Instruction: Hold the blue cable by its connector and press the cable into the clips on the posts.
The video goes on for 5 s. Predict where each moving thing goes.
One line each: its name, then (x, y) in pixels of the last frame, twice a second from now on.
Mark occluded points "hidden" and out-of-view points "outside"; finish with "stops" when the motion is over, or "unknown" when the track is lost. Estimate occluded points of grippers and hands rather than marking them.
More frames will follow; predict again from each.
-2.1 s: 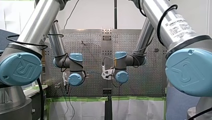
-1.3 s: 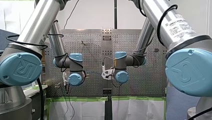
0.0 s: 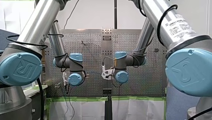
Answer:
blue cable: (79, 90) (79, 90) (79, 91) (79, 92) (79, 94) (79, 94) (78, 91) (78, 89) (77, 84) (76, 81) (75, 79)
robot's left gripper: (83, 73) (83, 73) (83, 74) (82, 82) (81, 83) (81, 83) (81, 79) (79, 75) (79, 64) (77, 55) (76, 49)
robot's right gripper: (113, 71) (113, 71) (113, 71) (113, 71) (113, 74) (114, 83) (113, 78) (109, 66) (107, 57) (105, 54) (103, 48)

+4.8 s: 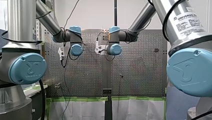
robot's left gripper: (76, 51) (76, 45) (74, 38) (75, 42) (75, 42) (76, 43) (77, 43) (77, 42) (78, 44) stops
robot's right gripper: (104, 51) (102, 46) (101, 47) (100, 43) (100, 44) (99, 45) (99, 44) (100, 43) (102, 44) (102, 45) (102, 45)

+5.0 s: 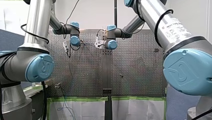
robot's left gripper: (78, 43) (75, 45) (76, 48) (75, 49) (77, 42) (78, 37) (79, 40) (79, 41) (81, 41) (84, 39) (89, 40)

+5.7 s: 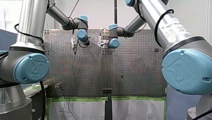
blue cable: (77, 79) (78, 78) (78, 78) (78, 78) (79, 78) (80, 77) (81, 76) (82, 75) (83, 74) (84, 74) (85, 74)
robot's left gripper: (88, 42) (88, 40) (89, 40) (89, 40) (93, 49) (97, 49) (100, 58) (102, 64) (104, 66) (107, 66) (109, 72)
robot's right gripper: (106, 45) (106, 45) (106, 45) (106, 46) (112, 53) (116, 60) (118, 64) (120, 64) (125, 64) (128, 70) (128, 72)

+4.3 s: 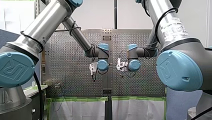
blue cable: (83, 74) (84, 74) (86, 74) (86, 74) (87, 74) (88, 74) stops
robot's left gripper: (106, 66) (108, 69) (109, 73) (112, 73) (115, 76) (115, 75) (118, 77) (118, 79) (119, 79) (120, 77) (119, 76)
robot's right gripper: (127, 69) (128, 71) (129, 76) (132, 78) (132, 79) (134, 78) (136, 77) (138, 77) stops

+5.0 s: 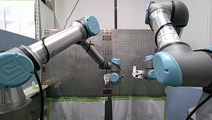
robot's left gripper: (119, 76) (117, 76) (117, 75) (116, 74) (115, 75) (115, 78) (119, 74) (120, 80) (121, 78) (121, 75) (121, 75)

